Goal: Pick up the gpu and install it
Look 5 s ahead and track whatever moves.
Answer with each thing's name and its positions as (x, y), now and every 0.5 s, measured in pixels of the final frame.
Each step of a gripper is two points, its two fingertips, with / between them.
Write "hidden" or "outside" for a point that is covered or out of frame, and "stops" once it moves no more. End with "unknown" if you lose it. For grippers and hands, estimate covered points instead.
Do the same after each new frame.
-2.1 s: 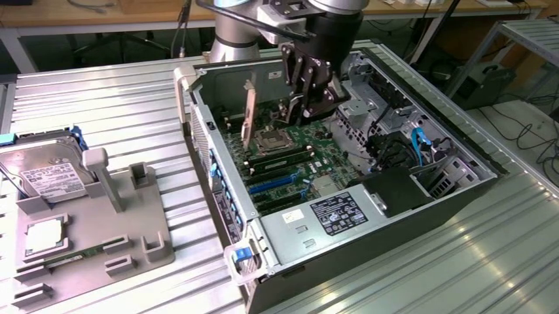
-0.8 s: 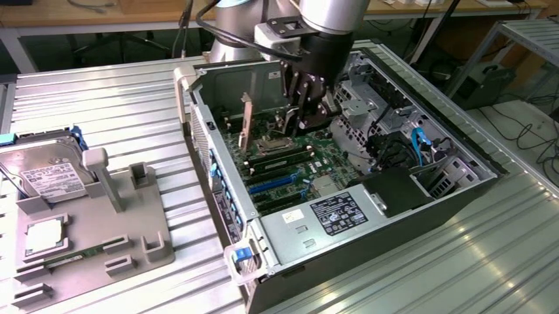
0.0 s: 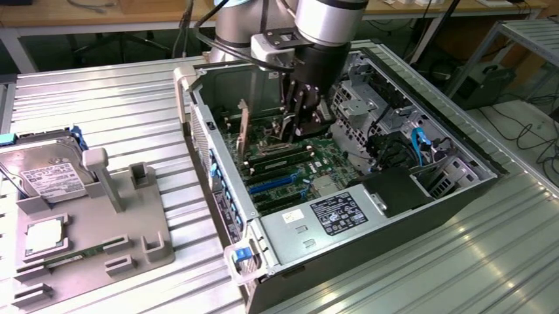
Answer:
graphics card with metal bracket: (286, 129) (285, 133) (285, 136) (283, 140) (282, 144) (281, 147) (278, 152) (274, 159) (271, 164) (269, 167) (268, 168)
gripper: (290, 133)/(295, 141) (290, 135)/(295, 143) (289, 139)/(293, 147) (286, 143)/(290, 151) (285, 146)/(290, 154) (285, 149)/(290, 156) (284, 153)/(288, 160) (281, 159)/(285, 166) (279, 163)/(283, 171) (276, 167)/(280, 174) (275, 167)/(279, 175)

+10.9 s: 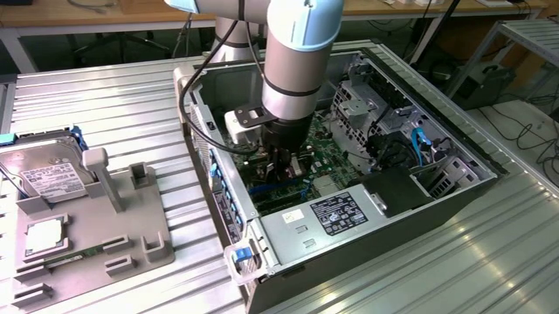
gripper: (274, 175)/(278, 183) (273, 177)/(277, 185) (273, 178)/(277, 186) (272, 180)/(276, 188) (272, 181)/(276, 188) (272, 178)/(277, 189) (274, 168)/(280, 179) (277, 158)/(283, 169) (278, 160)/(282, 167) (280, 163)/(280, 163) (280, 162)/(280, 162)

